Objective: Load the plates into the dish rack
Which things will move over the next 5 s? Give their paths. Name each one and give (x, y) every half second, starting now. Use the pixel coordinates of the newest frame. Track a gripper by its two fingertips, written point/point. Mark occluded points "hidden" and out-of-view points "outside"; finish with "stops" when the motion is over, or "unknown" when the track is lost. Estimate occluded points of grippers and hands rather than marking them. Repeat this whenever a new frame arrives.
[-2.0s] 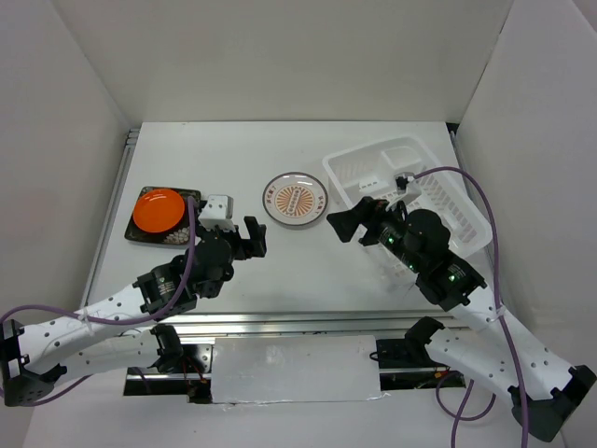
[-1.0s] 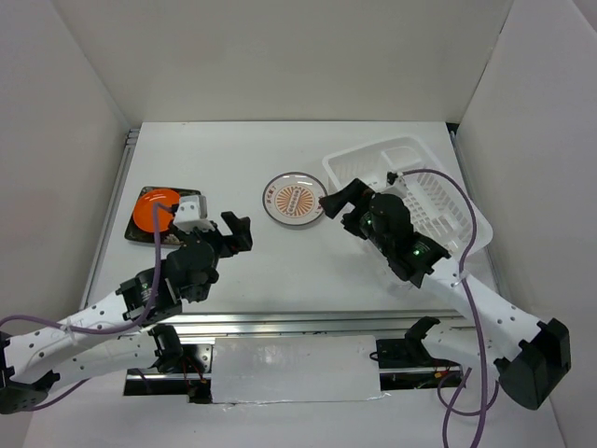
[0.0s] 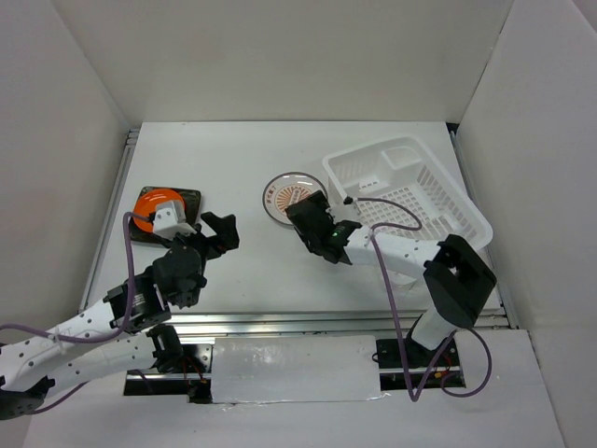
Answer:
round plate with orange sunburst pattern: (295, 199) (295, 199) (295, 199) (295, 199) (295, 197) (284, 192) (286, 189) (299, 176) (307, 176) (295, 204) (292, 211)
robot's left gripper: (200, 224)/(232, 215) (195, 225)/(226, 215) (194, 226)/(226, 215) (192, 226)/(224, 215) (190, 227)/(220, 215) (189, 228)/(219, 217) (189, 228)/(220, 217) (208, 227)/(241, 221) (233, 214)/(263, 213) (248, 212)/(275, 216) (262, 220)/(267, 221)
robot's right gripper: (292, 207)/(306, 231) (285, 219)/(296, 242) (279, 210)/(287, 232) (280, 215)/(285, 231) (281, 217)/(286, 230) (282, 218)/(282, 218) (304, 215)/(304, 215) (323, 195)/(323, 195) (343, 198)/(343, 198) (335, 217)/(335, 217) (334, 222)/(334, 222)

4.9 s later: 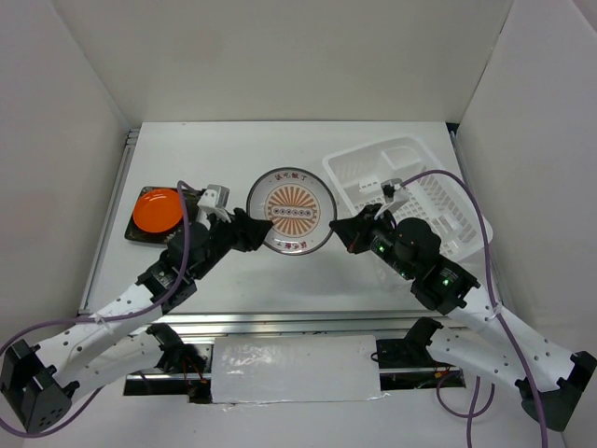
round plate with orange sunburst pattern: (291, 211) (297, 214) (302, 227) (303, 232) (291, 236) (338, 170) (407, 159) (430, 156) (432, 188) (442, 204) (445, 208)
robot's left gripper: (257, 218)/(271, 221) (265, 222)/(265, 222) (272, 236)/(272, 236) (271, 236)/(271, 236) (262, 228)/(282, 241) (238, 222)/(264, 226) (246, 263)/(268, 263) (254, 260)/(275, 262) stops
robot's right gripper: (332, 221)/(332, 221) (328, 220)/(340, 216) (318, 216)/(336, 202) (320, 209)/(330, 202) (315, 212)/(315, 212) (363, 149)/(363, 149) (439, 154)/(439, 154) (458, 152)/(458, 152) (464, 172)/(464, 172) (462, 188)/(462, 188) (464, 192)/(464, 192)

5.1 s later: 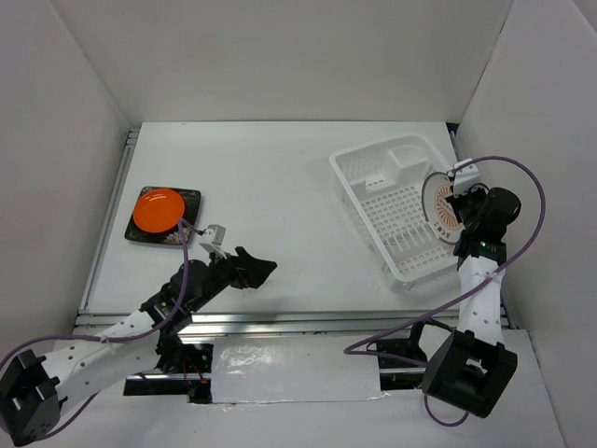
robot's left gripper: (255, 260)/(275, 262) (254, 260)/(275, 262) (253, 259)/(274, 261) (253, 258)/(273, 260) (250, 259)/(271, 261) (245, 246)/(270, 243) (190, 218)/(214, 202) (160, 227)/(179, 208) (138, 227)/(148, 203) (137, 239)/(145, 216) (133, 234)/(142, 211)
robot's right gripper: (464, 193)/(464, 193) (464, 195)/(468, 194) (460, 197)/(474, 192) (460, 191)/(482, 185) (470, 140)/(495, 142) (408, 111)/(425, 117) (320, 175)/(336, 174) (315, 221)/(328, 216) (311, 238)/(323, 232) (313, 243)/(323, 235) (314, 243)/(324, 235)

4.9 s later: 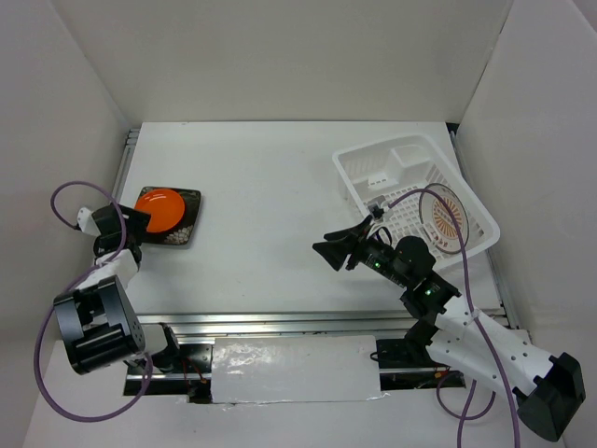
small orange plate: (159, 210) (159, 210) (159, 210) (163, 208) (166, 208) (175, 187) (223, 196) (239, 209) (244, 209) (274, 172) (363, 160)
robot's left gripper: (134, 236)/(143, 213) (137, 237)/(146, 216) (143, 231)/(149, 217) (146, 227)/(147, 225) (147, 224)/(147, 224) (151, 201)/(151, 201) (199, 204)/(199, 204) (209, 214)/(209, 214) (213, 217)/(213, 217) (208, 222)/(222, 215) (208, 234)/(222, 226)
robot's right gripper: (313, 244)/(324, 235) (314, 242)/(325, 234) (314, 243)/(326, 234) (315, 242)/(327, 233) (316, 240)/(329, 232) (314, 228)/(329, 220) (283, 199)/(297, 188) (266, 214)/(278, 206) (262, 211)/(264, 211) (278, 191)/(278, 191) (421, 116)/(421, 116)

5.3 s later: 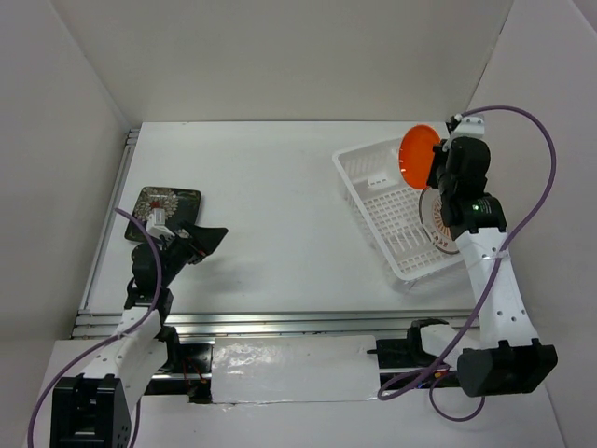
small orange plate: (421, 157) (433, 207) (435, 215) (433, 220) (430, 224) stops
robot's left gripper: (211, 237)/(225, 228) (212, 239)/(226, 231) (212, 239)/(226, 231) (212, 239)/(226, 231) (212, 239)/(226, 231) (212, 240)/(226, 231) (211, 240)/(226, 232) (211, 242)/(226, 232) (204, 241)/(221, 229) (164, 237)/(181, 214) (153, 264)/(162, 237)
robot's right gripper: (440, 165)/(440, 165) (450, 209)/(450, 209) (453, 219)/(453, 219) (449, 220)/(449, 220) (443, 222)/(450, 221) (444, 222)/(449, 221) (444, 205)/(453, 204) (434, 188)/(443, 185) (385, 118)/(403, 116) (294, 173)/(314, 166) (298, 224)/(314, 213)

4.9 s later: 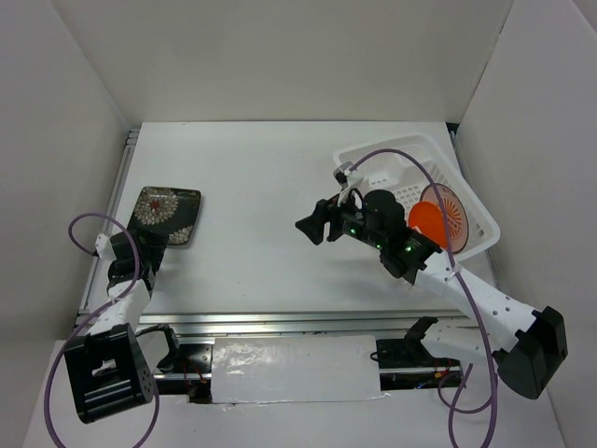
dark square floral plate: (163, 216) (163, 216) (165, 214) (171, 209) (186, 211) (216, 217) (234, 214) (238, 214) (239, 215) (243, 207) (249, 194)
robot's left gripper: (153, 262)/(163, 235) (153, 257)/(159, 230) (154, 242)/(158, 224) (156, 227)/(156, 227) (166, 231)/(166, 231) (190, 233)/(190, 233) (208, 226)/(208, 226) (209, 225)/(209, 225) (210, 229)/(210, 229) (208, 230)/(215, 223) (204, 230)/(214, 220)
robot's right gripper: (296, 223)/(313, 212) (301, 226)/(317, 214) (308, 227)/(324, 214) (306, 227)/(323, 214) (298, 227)/(316, 214) (275, 196)/(290, 180) (263, 204)/(277, 191) (262, 204)/(276, 194) (258, 204)/(263, 200) (262, 200)/(262, 200) (292, 134)/(293, 133)

